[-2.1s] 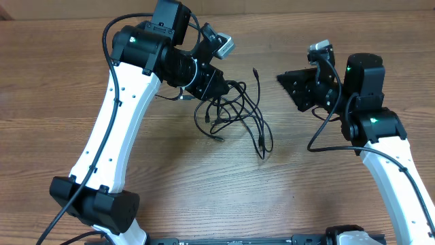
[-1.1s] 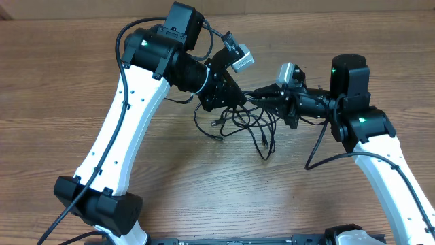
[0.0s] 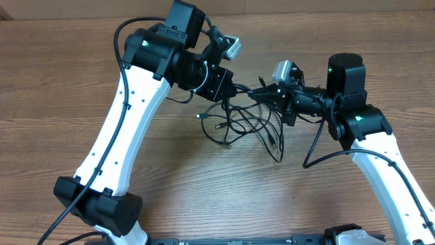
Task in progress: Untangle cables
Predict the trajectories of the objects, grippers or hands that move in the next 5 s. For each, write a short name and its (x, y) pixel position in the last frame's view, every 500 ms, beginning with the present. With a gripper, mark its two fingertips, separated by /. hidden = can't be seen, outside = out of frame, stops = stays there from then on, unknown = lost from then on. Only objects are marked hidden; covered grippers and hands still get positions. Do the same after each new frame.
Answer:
black USB cable: (248, 112) (242, 105) (237, 102) (232, 100) (210, 80) (173, 63) (145, 60) (193, 85) (202, 93) (203, 90) (203, 89)
black cable with silver plugs: (243, 122) (238, 118) (234, 115) (231, 111) (213, 100) (176, 90) (144, 87) (186, 93) (198, 109) stops
black looped cable: (235, 113) (227, 106) (219, 103) (212, 100) (186, 81) (154, 67) (136, 66) (189, 86) (203, 101) stops
robot's left gripper: (232, 91)/(232, 91) (217, 85)/(217, 85) (216, 84)/(217, 84) (205, 81)/(205, 81) (186, 71)/(186, 71) (95, 27)/(95, 27) (141, 31)/(141, 31) (224, 75)/(224, 75) (223, 75)/(247, 81) (194, 52)/(228, 61) (161, 57)/(195, 62)
robot's right gripper: (253, 94)/(253, 94) (259, 82)/(259, 82) (271, 87)/(271, 87) (272, 93)/(280, 92) (261, 107)/(287, 106) (263, 108)/(289, 108) (264, 107)/(291, 108) (272, 102)/(299, 107) (272, 102)/(299, 107) (272, 102)/(299, 107) (271, 96)/(296, 103)

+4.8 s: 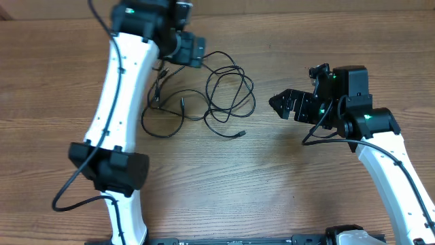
black USB cable: (203, 89) (203, 89) (203, 89) (206, 91) (211, 95) (243, 75) (275, 58) (314, 50) (340, 60) (323, 38) (364, 56)
black cable with silver plugs: (200, 110) (200, 110) (200, 110) (200, 110) (200, 110) (205, 110) (212, 122) stops
robot's right gripper: (272, 102)/(298, 107) (257, 99)/(282, 105) (226, 95)/(247, 100) (231, 98)/(232, 98) (228, 100)/(228, 100) (251, 46)/(251, 46) (295, 20)/(296, 20) (369, 5)/(370, 5) outside outside (432, 39)/(432, 39)

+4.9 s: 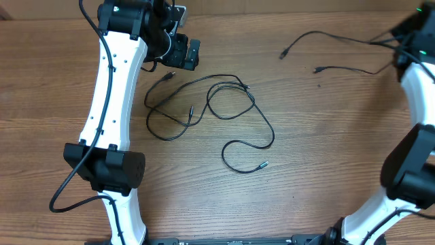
black USB cable: (357, 52) (391, 69) (399, 74) (399, 75) (399, 75) (399, 75) (398, 73) (392, 59) (389, 53) (389, 50) (386, 54)
robot's right gripper: (417, 26)/(418, 26) outside outside outside (392, 90)/(422, 109) (382, 104)/(411, 122) (381, 98)/(408, 115) (391, 77)/(417, 93) (398, 64)/(424, 80) (390, 75)/(416, 91) (348, 85)/(360, 101)

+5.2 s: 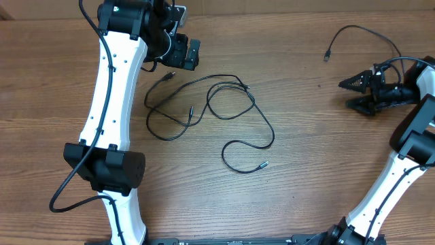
robot's right gripper: (340, 86)/(345, 102) (330, 77)/(343, 83) (357, 62)/(391, 72) (395, 71)/(428, 90) (381, 98)/(409, 116) (379, 91)/(405, 108) (390, 73)/(416, 90) (397, 81)/(424, 97) (350, 53)/(377, 63) (261, 61)/(287, 58) (227, 84)/(251, 77)

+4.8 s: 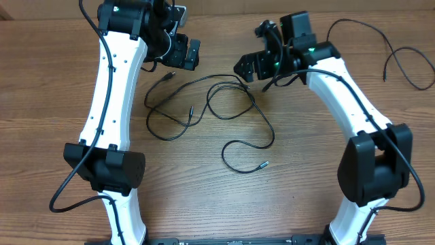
black cable with silver plugs: (212, 122) (213, 122) (214, 123) (243, 85) (284, 58) (324, 76) (356, 79) (355, 78) (363, 79) (385, 87) (398, 94)
robot's right gripper: (236, 70)/(261, 63) (229, 91)/(241, 87) (237, 92)/(237, 92) (255, 39)/(255, 39) (302, 12)/(302, 12) (371, 13)/(371, 13) (407, 22)/(407, 22) (394, 27)/(394, 27) (416, 39)/(416, 39) outside outside

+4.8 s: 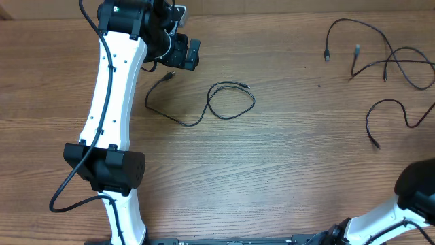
black cable with silver plugs: (398, 92) (399, 97) (399, 103) (399, 108) (399, 108) (399, 108) (399, 108) (398, 105) (397, 100) (397, 96) (397, 93)
robot's right gripper: outside outside outside outside (425, 98)/outside (392, 125)/(415, 151) (378, 131)/(399, 156) (388, 122)/(409, 147) (399, 103)/(420, 127) (410, 90)/(432, 111) (405, 86)/(429, 105)

